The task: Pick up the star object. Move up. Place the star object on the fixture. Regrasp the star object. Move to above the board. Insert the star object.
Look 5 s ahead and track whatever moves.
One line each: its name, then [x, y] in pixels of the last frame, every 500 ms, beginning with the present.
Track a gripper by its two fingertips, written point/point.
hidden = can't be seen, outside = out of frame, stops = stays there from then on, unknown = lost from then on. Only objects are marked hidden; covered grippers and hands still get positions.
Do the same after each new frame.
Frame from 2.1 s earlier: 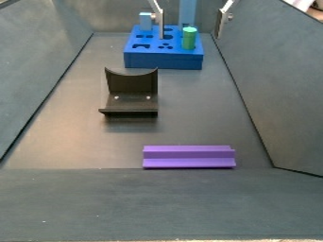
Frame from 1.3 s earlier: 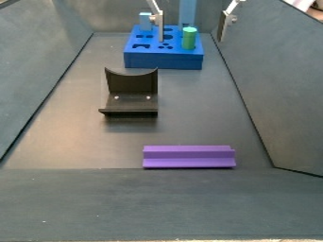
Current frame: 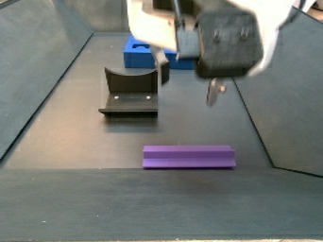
purple star-shaped peg: [189, 157] [189, 157] [189, 157] [189, 157] [189, 157] [189, 157] [189, 157] [189, 157] [189, 155] [189, 152] [189, 143]
gripper: [166, 84]/[207, 101] [170, 102]/[202, 127] [167, 105]/[189, 135] [167, 107]/[174, 139] [177, 121]/[185, 159] [182, 130]/[190, 171] [178, 130]/[185, 170] [176, 130]/[183, 168] [176, 128]/[181, 163] [176, 128]/[180, 162] [175, 126]/[178, 157]

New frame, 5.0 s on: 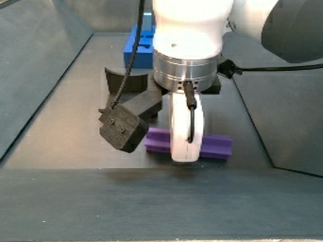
purple star-shaped peg: [189, 143] [186, 137] [187, 135] [187, 124] [187, 111] [188, 96] [191, 74] [194, 51] [175, 38] [160, 32] [154, 27]
gripper: [175, 126]/[178, 157] [175, 133]/[176, 147] [176, 133]/[177, 147] [172, 127]/[174, 140] [174, 113]/[176, 127] [175, 98]/[176, 112] [176, 80]/[178, 94] [178, 58]/[180, 71] [158, 42]/[164, 52] [147, 37]/[158, 46] [144, 37]/[161, 44]

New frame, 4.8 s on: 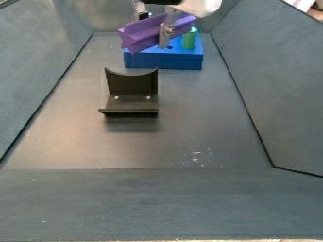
purple star-shaped peg: [158, 31] [147, 20] [136, 15] [128, 17] [132, 31] [133, 50] [130, 71] [130, 75] stops
gripper: [145, 37]/[160, 45] [136, 27]/[154, 34] [125, 22]/[144, 26] [118, 21]/[138, 23] [124, 32]/[143, 31] [125, 60]/[142, 59] [123, 82]/[138, 82] [110, 72]/[146, 72] [105, 50]/[145, 50] [101, 22]/[143, 21] outside

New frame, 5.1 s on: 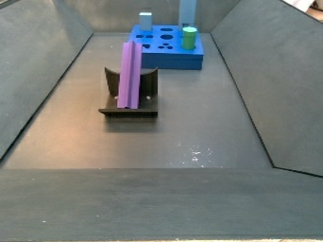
purple star-shaped peg: [130, 75] [130, 75] [130, 75] [130, 75] [130, 75] [130, 75] [130, 75] [130, 75] [131, 74] [134, 57] [136, 31]
gripper: outside outside outside outside outside outside [109, 16]/[150, 12] [112, 43]/[150, 39] [114, 60]/[149, 58] [126, 48]/[142, 47] [128, 18]/[146, 18]

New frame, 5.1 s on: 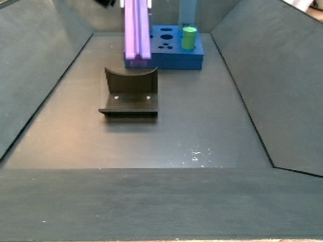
purple star-shaped peg: [137, 26] [138, 2] hidden hidden hidden hidden hidden hidden [180, 3] [181, 10] [183, 15]
gripper: [128, 12]/[147, 12] outside outside outside outside outside outside outside outside outside outside

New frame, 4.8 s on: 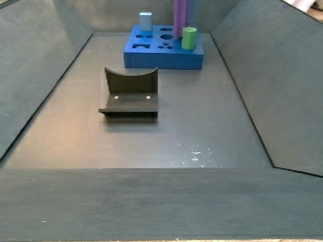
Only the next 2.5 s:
purple star-shaped peg: [182, 14] [186, 15] [190, 16] [190, 18] [188, 21] [186, 24]
gripper: outside outside outside outside outside/[193, 0] [181, 10]/[192, 12]

